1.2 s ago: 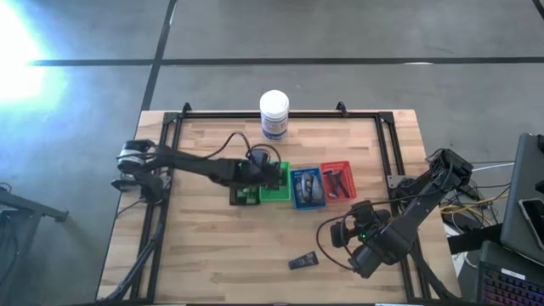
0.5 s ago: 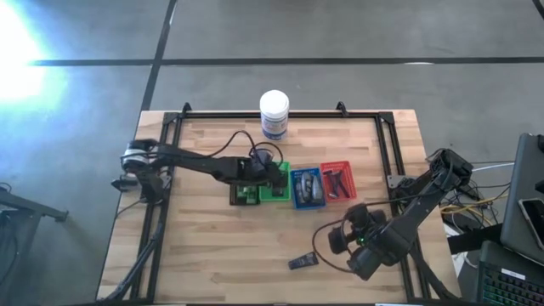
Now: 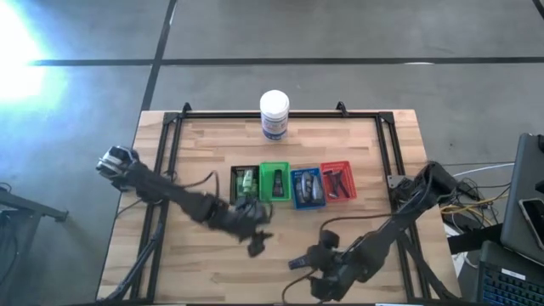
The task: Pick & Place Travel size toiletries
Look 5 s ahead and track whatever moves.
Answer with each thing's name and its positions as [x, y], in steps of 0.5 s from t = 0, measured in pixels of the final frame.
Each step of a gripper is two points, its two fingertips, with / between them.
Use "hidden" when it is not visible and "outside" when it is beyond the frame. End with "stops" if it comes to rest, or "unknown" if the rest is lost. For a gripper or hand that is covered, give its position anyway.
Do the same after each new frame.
black toiletry tube: [303, 261] hidden hidden hidden hidden hidden [269, 184] hidden hidden [269, 184] [269, 184]
robot's left gripper: [272, 219]/[275, 231] [258, 247]/[261, 260] [256, 243]/[258, 257] [241, 223]/[244, 236] [225, 197]/[230, 209] [208, 174]/[211, 185] [202, 170]/[205, 181] [206, 174]/[208, 185] [208, 149]/[210, 157] [203, 148]/[205, 153] [198, 158]/[201, 163]
robot's right gripper: [306, 277]/[311, 255] [303, 283]/[300, 261] [302, 276]/[300, 254] [298, 274]/[294, 257] [287, 253]/[288, 249] [264, 175]/[268, 174] [265, 174]/[273, 174] [255, 190]/[265, 181] [255, 190]/[261, 176] [300, 193]/[296, 178] [332, 188]/[326, 176]

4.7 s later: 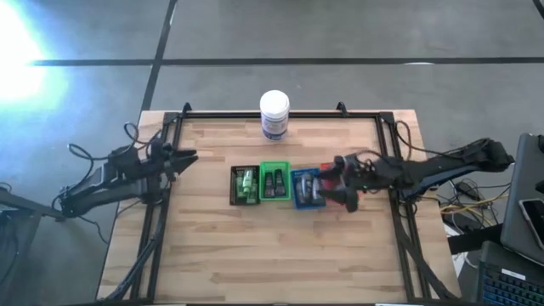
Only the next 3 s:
robot's left gripper: [198, 152]/[199, 156] [201, 163]/[203, 167] [205, 175]/[208, 178] [206, 188]/[207, 193] [206, 188]/[207, 193] [206, 185]/[208, 190] [205, 182]/[208, 188]
robot's right gripper: [314, 188]/[310, 175] [337, 189]/[332, 180] [335, 198]/[335, 191] [341, 192]/[340, 187] [346, 183]/[343, 178] [345, 173]/[343, 167] [345, 173]/[342, 167]

